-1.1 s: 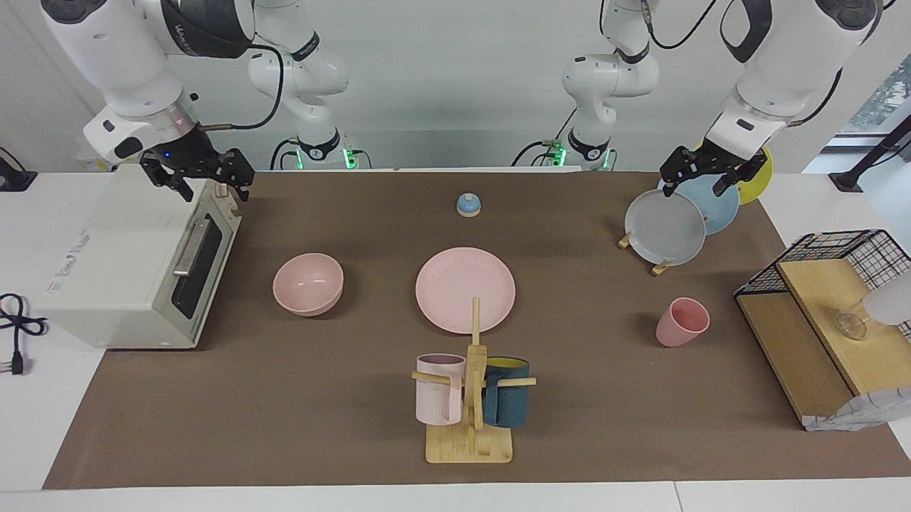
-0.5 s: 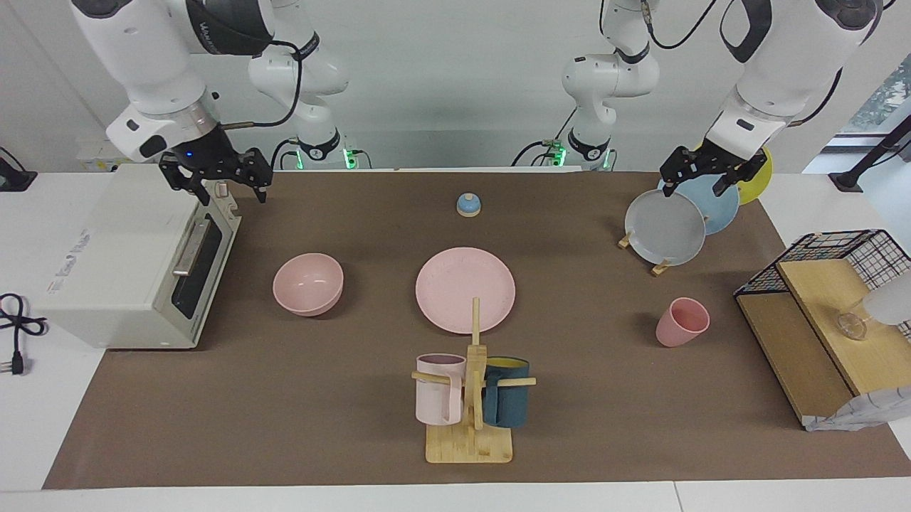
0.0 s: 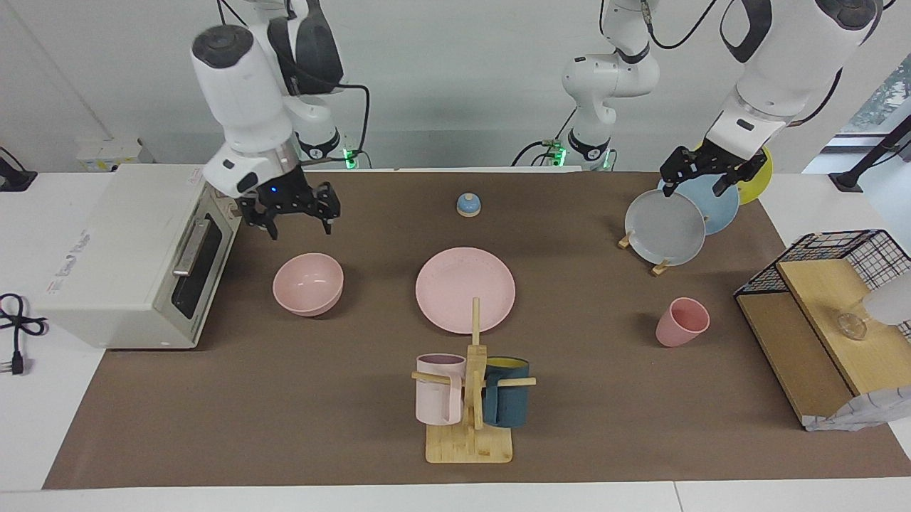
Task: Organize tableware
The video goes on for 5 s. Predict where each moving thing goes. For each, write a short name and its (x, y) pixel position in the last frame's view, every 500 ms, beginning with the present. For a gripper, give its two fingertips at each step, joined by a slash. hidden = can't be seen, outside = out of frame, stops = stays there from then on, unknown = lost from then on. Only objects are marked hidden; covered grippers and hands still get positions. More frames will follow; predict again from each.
pink bowl: (307, 284) (308, 285) (316, 286) (322, 285) (389, 259) (463, 275) stops
pink cup: (682, 321) (682, 321) (682, 321) (682, 321) (682, 321) (682, 321) (682, 321) (682, 321) (684, 317) (648, 289) (537, 255)
robot's left gripper: (670, 194)/(716, 193) (670, 194)/(716, 193) (668, 194)/(715, 193) (668, 194)/(715, 193) (673, 206)/(719, 204) (658, 298)/(699, 294) (660, 311)/(699, 306) (656, 321)/(686, 317) (668, 323)/(670, 322) (654, 284)/(656, 284) (495, 253)/(497, 252)
robot's right gripper: (320, 273)/(364, 268) (330, 283)/(368, 275) (348, 289)/(356, 287) (360, 272)/(362, 272) (469, 254)/(471, 254) (501, 279)/(503, 279) (495, 279)/(497, 279) (494, 278)/(502, 278) (440, 273)/(483, 275) (289, 231)/(341, 234) (231, 227)/(282, 226)

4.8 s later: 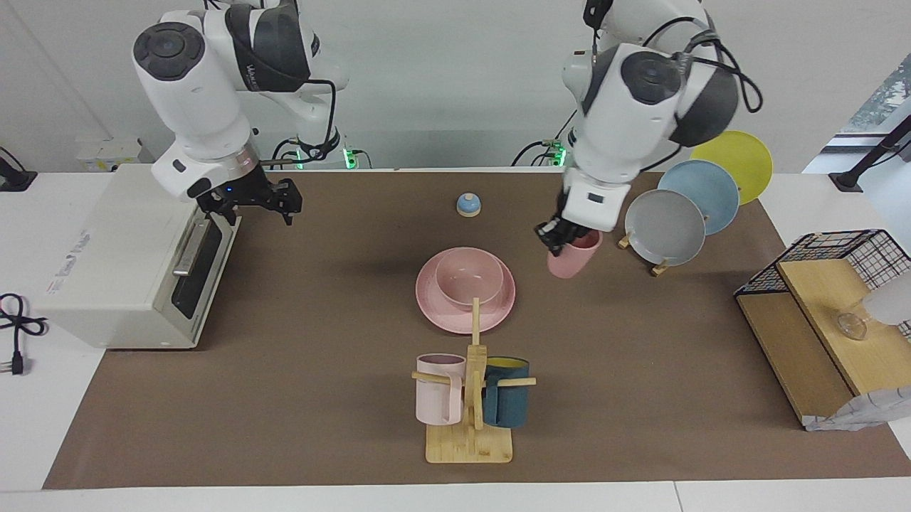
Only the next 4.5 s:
pink cup: (574, 253) (483, 259) (470, 268) stops
robot's left gripper: (555, 254)/(557, 253) (460, 264)/(462, 263) (452, 277)/(453, 276) (450, 283)/(460, 278) (504, 267)/(539, 247) (657, 208)/(698, 197) (653, 200)/(696, 196) (663, 180)/(709, 175) stops
robot's right gripper: (235, 222)/(286, 222) (237, 229)/(286, 228) (233, 223)/(283, 222) (221, 209)/(272, 208) (213, 208)/(264, 207) (209, 208)/(260, 207) (211, 207)/(262, 207) (211, 207)/(262, 206) (211, 207)/(262, 206) (203, 201)/(254, 202)

